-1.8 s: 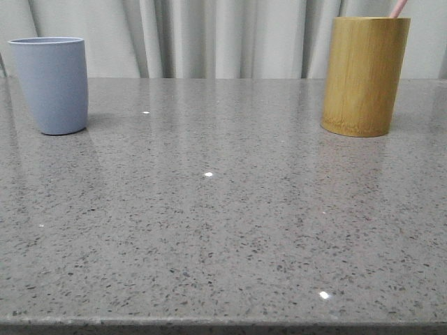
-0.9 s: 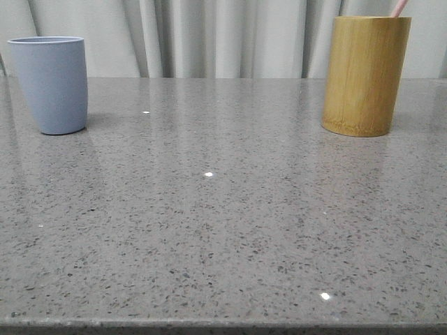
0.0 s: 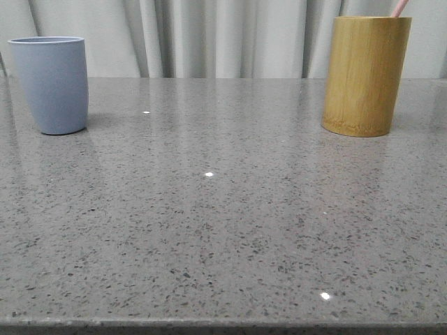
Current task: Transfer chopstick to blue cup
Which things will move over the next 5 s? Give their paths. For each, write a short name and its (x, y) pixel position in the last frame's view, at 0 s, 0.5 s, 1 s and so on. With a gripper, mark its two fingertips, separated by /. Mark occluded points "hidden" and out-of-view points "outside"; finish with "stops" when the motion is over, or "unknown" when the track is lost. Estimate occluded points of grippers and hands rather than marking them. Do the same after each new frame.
blue cup: (54, 84) (54, 84) (54, 84) (54, 84) (53, 84) (52, 84) (59, 81) (121, 54) (181, 61) (198, 81) (198, 89)
black gripper: outside outside outside outside outside outside (18, 70)/(35, 62) (81, 41)/(93, 35) (145, 45)/(157, 40) (165, 62)/(178, 59) (164, 68)/(178, 65)

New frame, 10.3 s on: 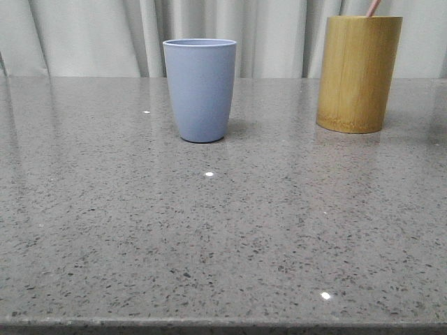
pink chopstick: (372, 10) hidden hidden (224, 11) (221, 24) (231, 31) (234, 32) stops

